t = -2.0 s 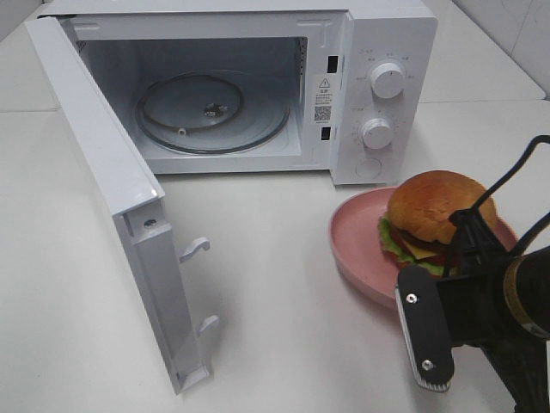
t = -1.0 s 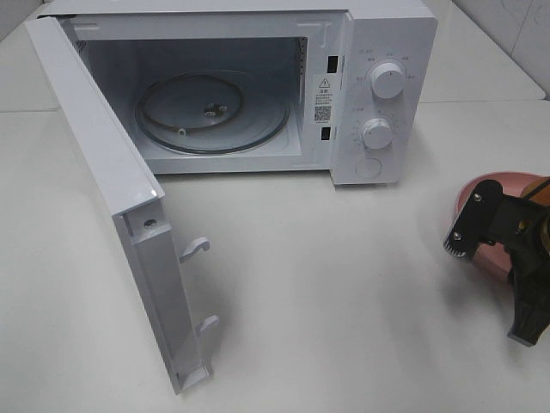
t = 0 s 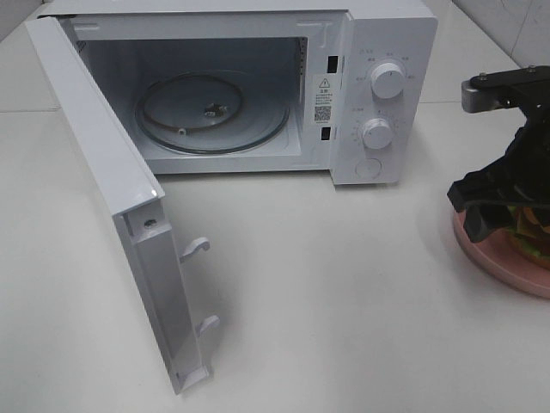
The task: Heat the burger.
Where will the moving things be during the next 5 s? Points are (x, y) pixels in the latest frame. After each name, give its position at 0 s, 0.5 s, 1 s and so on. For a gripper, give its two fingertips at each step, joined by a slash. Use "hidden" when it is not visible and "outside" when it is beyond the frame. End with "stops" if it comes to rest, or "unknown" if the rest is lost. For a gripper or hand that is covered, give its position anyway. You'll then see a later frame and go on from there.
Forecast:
white microwave door: (119, 188) (119, 188) (119, 188) (119, 188) (119, 188) (119, 188) (119, 188) (119, 188) (119, 188) (149, 172) (182, 138)
left gripper: outside outside outside outside outside outside outside outside (49, 151)/(67, 193) (94, 159)/(110, 207) (166, 142)/(184, 192)

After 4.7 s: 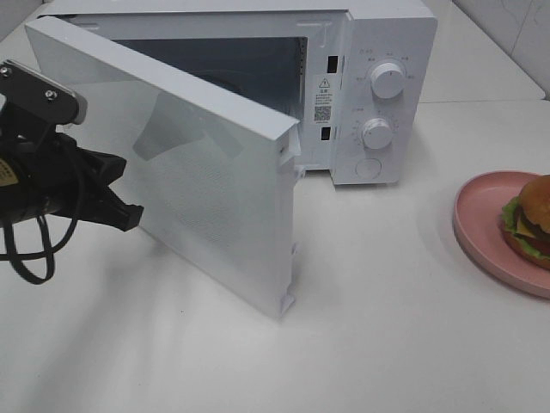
white microwave door: (169, 161) (190, 123) (196, 107) stops
left gripper: (124, 164)/(139, 217) (195, 128)/(213, 175) (260, 125)/(280, 165) (283, 117)/(303, 146) (272, 106)/(272, 130) (235, 96)/(206, 121) outside outside outside outside outside

